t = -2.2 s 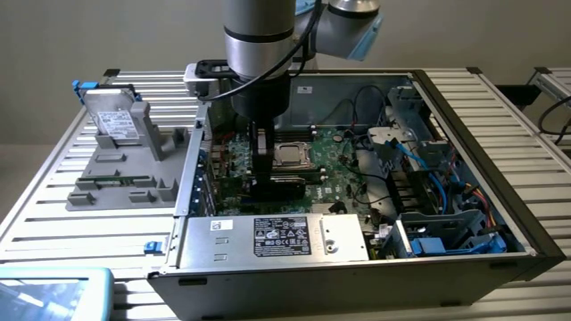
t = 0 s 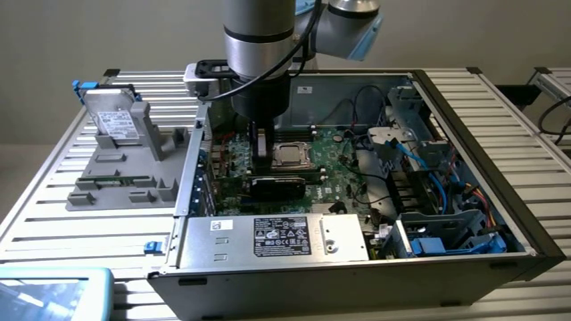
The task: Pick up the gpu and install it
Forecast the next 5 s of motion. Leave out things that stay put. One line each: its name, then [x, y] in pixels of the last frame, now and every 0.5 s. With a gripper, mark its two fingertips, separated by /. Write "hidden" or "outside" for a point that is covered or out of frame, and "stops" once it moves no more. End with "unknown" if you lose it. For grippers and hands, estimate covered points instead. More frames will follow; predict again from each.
gripper: [261, 164]/[262, 173] [259, 168]/[259, 169] [253, 170]/[253, 171] [252, 172]/[252, 173] [252, 175]/[252, 176] [251, 178]/[251, 179] [251, 175]/[251, 176] [258, 171]/[258, 172] [267, 172]/[267, 173] [268, 175]/[268, 176] [267, 178]/[268, 179]

